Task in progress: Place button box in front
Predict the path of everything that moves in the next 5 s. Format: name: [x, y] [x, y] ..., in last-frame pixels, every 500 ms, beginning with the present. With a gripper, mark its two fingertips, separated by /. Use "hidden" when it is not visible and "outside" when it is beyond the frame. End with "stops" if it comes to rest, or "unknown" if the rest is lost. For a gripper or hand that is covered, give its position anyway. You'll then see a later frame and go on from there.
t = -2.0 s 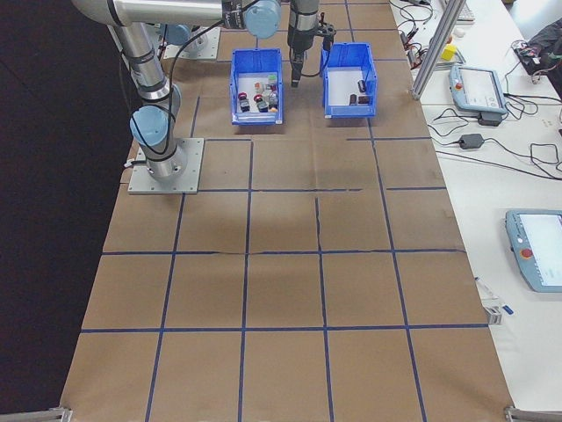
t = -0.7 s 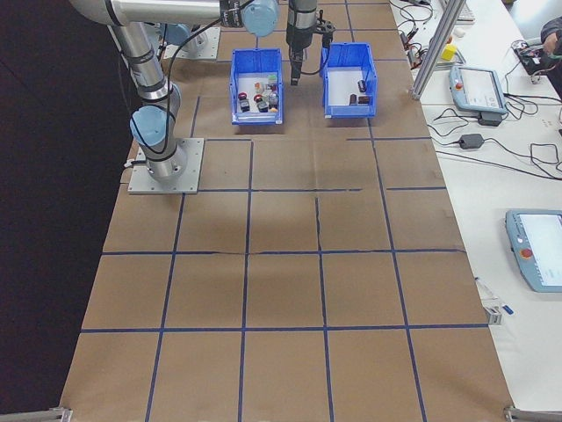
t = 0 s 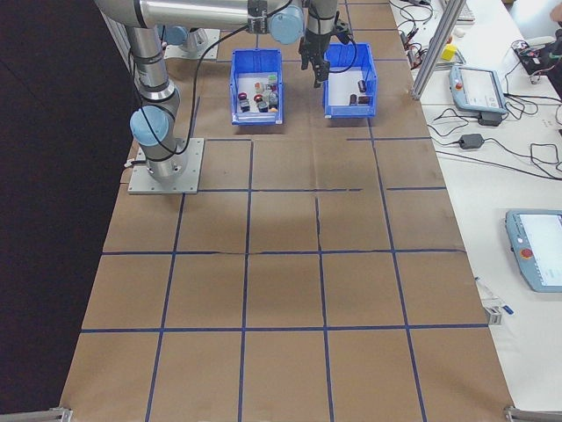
blue bin with colored buttons: [256, 86] [256, 86] [256, 86] [256, 86] [256, 86] [256, 86] [256, 86] [256, 86] [267, 83] [292, 74] [312, 75]
blue bin with dark cylinders: [349, 80] [349, 80] [349, 80] [349, 80] [348, 80] [348, 79] [353, 82] [365, 90] [367, 104] [356, 127] [347, 137]
right gripper: [305, 69]/[318, 87] [308, 63]/[325, 76] [312, 58]/[333, 64] [315, 53]/[338, 56] [318, 57]/[335, 59] [321, 61]/[331, 62] [327, 66]/[334, 66] [338, 71]/[345, 72] [338, 83]/[345, 84] [325, 104]/[332, 105] [316, 113]/[323, 114]
left gripper: outside outside outside [213, 42]/[234, 48] [218, 52]/[238, 56] [223, 62]/[242, 64] [226, 68]/[243, 69] [228, 70]/[239, 70] [240, 66]/[247, 67] [265, 57]/[272, 58] [285, 58]/[292, 59]

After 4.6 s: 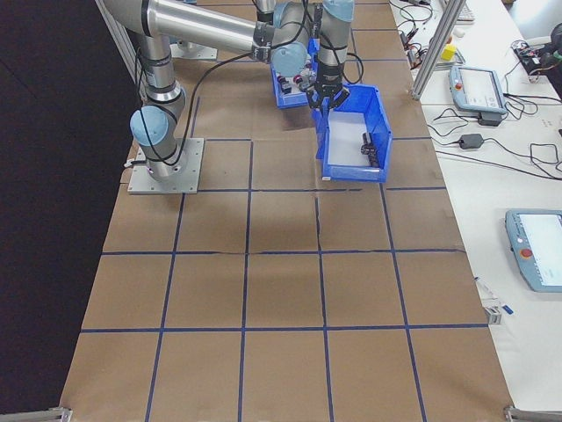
blue bin with colored buttons: [298, 72] [316, 76] [335, 80] [349, 83] [348, 83] [346, 84] stops
blue bin with dark cylinders: [353, 133] [345, 138] [338, 143] [331, 147] [327, 148] [313, 146] [299, 144] [286, 139] [279, 121] [271, 104] [272, 99]
right gripper: [321, 109]/[328, 110] [314, 114]/[321, 115] [306, 120]/[313, 121] [299, 124]/[306, 125] [296, 125]/[303, 126] [282, 124]/[289, 125] [268, 123]/[275, 124] [255, 118]/[262, 119] [249, 101]/[256, 102] [242, 85]/[249, 86] [243, 82]/[250, 82]
left gripper: [271, 55]/[278, 55] [289, 59]/[296, 60] [307, 64]/[314, 65] [321, 68]/[328, 69] [318, 66]/[325, 67] [306, 46]/[317, 50] [293, 26]/[309, 32] [284, 11]/[303, 19] outside outside outside

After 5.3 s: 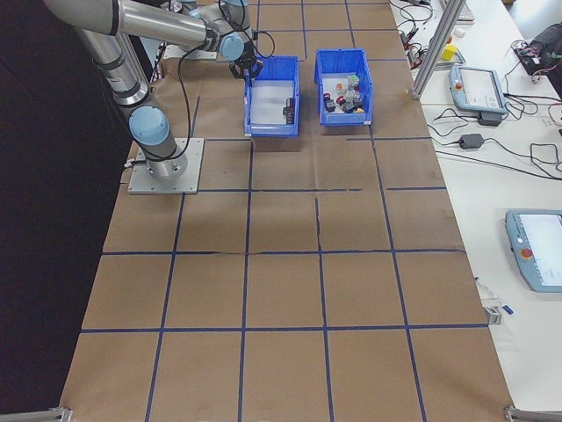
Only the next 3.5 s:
right gripper: [244, 79]/[251, 80] [240, 78]/[247, 79] [247, 72]/[259, 75] [255, 66]/[272, 70] [263, 59]/[286, 65] [276, 61]/[294, 68] [290, 65]/[300, 73] [304, 68]/[306, 79]

